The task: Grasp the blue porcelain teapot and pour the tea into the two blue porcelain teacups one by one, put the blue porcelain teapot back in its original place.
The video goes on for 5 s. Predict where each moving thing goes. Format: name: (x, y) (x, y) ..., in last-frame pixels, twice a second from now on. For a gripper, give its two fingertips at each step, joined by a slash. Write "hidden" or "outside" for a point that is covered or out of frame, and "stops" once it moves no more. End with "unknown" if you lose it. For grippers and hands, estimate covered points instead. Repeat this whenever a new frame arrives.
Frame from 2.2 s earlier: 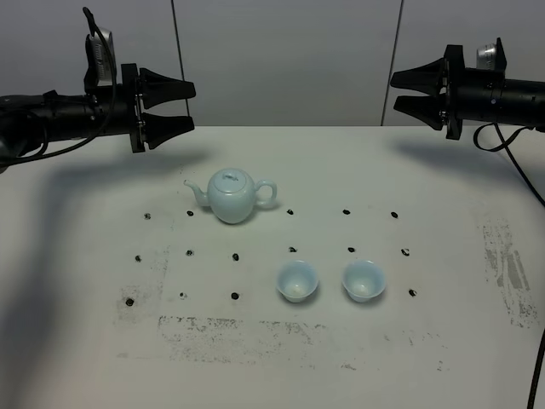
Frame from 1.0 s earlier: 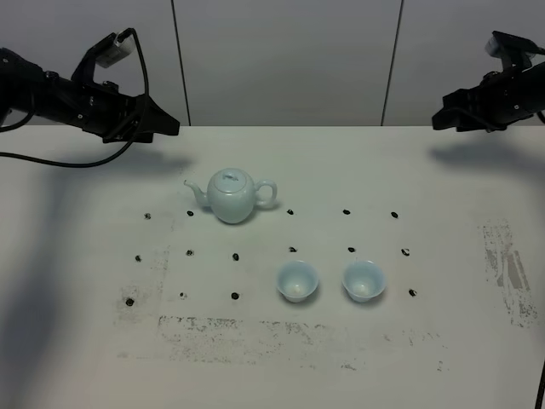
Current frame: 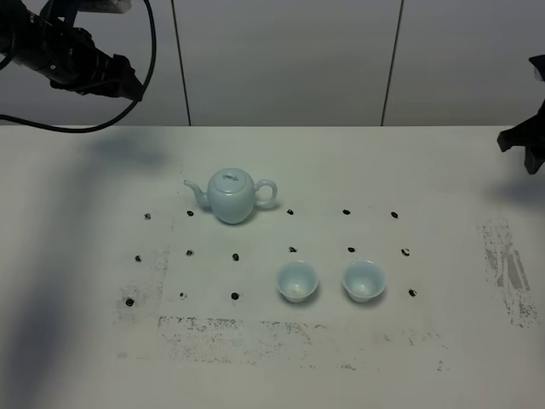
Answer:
left gripper: (142, 90)/(139, 98) (137, 98)/(133, 106) (126, 101)/(122, 109) (117, 97)/(113, 105) (112, 87)/(107, 95) (111, 84)/(106, 92) (111, 84)/(106, 92) (110, 84)/(106, 92) (126, 72)/(120, 81) (193, 65)/(184, 72) (274, 111)/(265, 117)
right gripper: (498, 140)/(529, 170) (514, 159)/(543, 193) outside outside outside outside outside outside outside outside outside

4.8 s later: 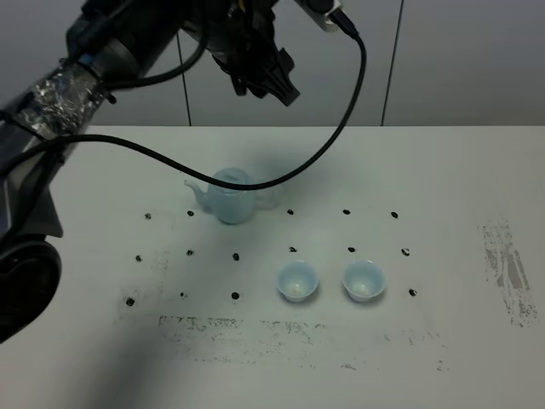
left gripper: (262, 84)/(251, 89) (280, 132)/(270, 138) (280, 156)/(270, 161) (278, 174)/(268, 180) (277, 188)/(268, 194) (272, 182)/(264, 188) (298, 165)/(288, 171) (293, 181)/(282, 187) (279, 194)/(269, 201) (282, 201)/(272, 208) (280, 208)/(271, 214)

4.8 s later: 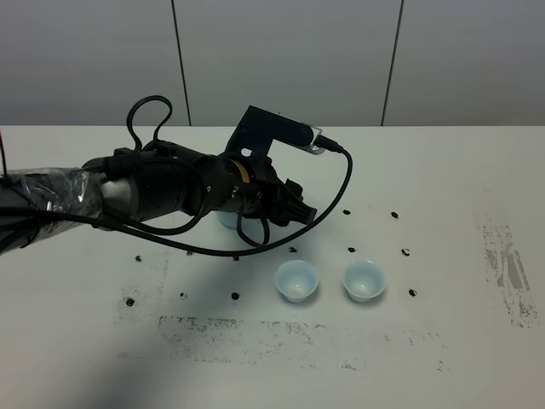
left gripper: (279, 208)/(271, 215) (280, 207)/(272, 214) (282, 204)/(273, 210) (279, 214)/(271, 221) (270, 224)/(262, 231) (253, 231)/(244, 237) (235, 232)/(226, 237) (218, 230)/(209, 232) (204, 225)/(197, 228) (200, 216)/(200, 223) (196, 207)/(203, 217)

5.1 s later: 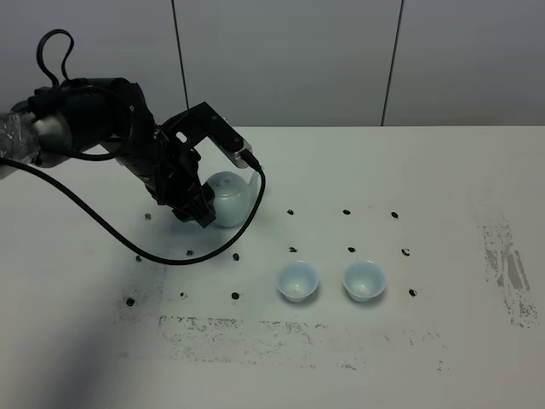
blue porcelain teapot: (228, 199) (227, 199) (227, 199) (228, 199) (229, 199) (229, 197) (245, 184) (264, 167) (286, 156) (314, 164) (341, 171)
left gripper: (195, 205)/(204, 216) (197, 206)/(207, 219) (198, 207)/(209, 220) (199, 206)/(209, 218) (202, 207)/(209, 215) (205, 205)/(210, 211) (219, 190)/(224, 197) (236, 173)/(240, 179) (255, 159)/(259, 166) (282, 159)/(283, 167) (308, 159)/(307, 167)

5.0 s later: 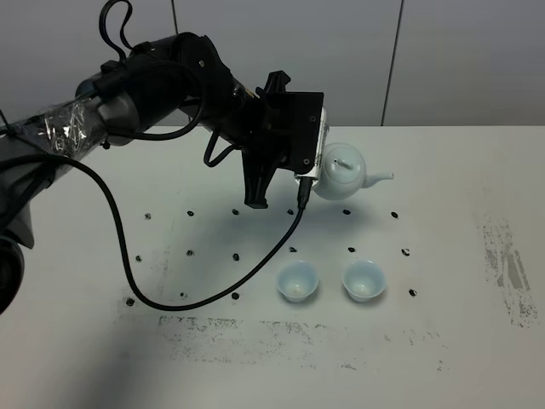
blue porcelain teapot: (341, 171) (331, 194) (325, 211) (325, 221) (327, 228) (327, 226) (327, 224) (327, 221) (329, 216) (326, 209) (327, 204)
left gripper: (308, 159)/(307, 167) (302, 176)/(299, 184) (301, 189)/(296, 195) (304, 195)/(299, 201) (309, 200)/(303, 205) (311, 197)/(305, 202) (312, 194)/(306, 198) (314, 190)/(307, 195) (316, 184)/(310, 189) (315, 178)/(308, 182) (315, 172)/(308, 176)

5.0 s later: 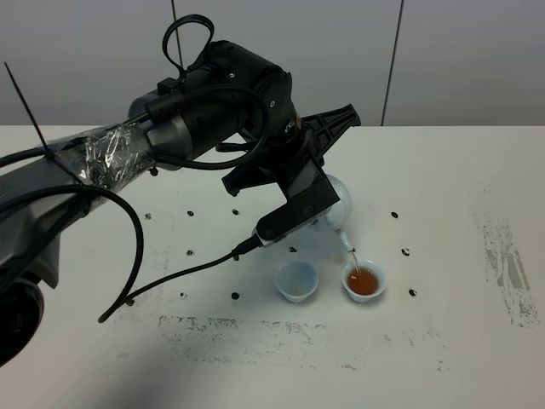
blue porcelain teapot: (327, 204) (331, 207) (333, 216) (331, 222) (336, 213) (351, 211) (354, 275) (351, 304) (351, 319) (353, 327) (354, 291)
left gripper: (315, 172)/(308, 176) (319, 176)/(312, 180) (318, 186)/(311, 190) (312, 194)/(306, 199) (309, 190)/(305, 196) (316, 195)/(312, 202) (313, 263)/(311, 272) (312, 299)/(312, 307) (314, 313)/(313, 322) (316, 320)/(315, 328) (316, 285)/(315, 294)

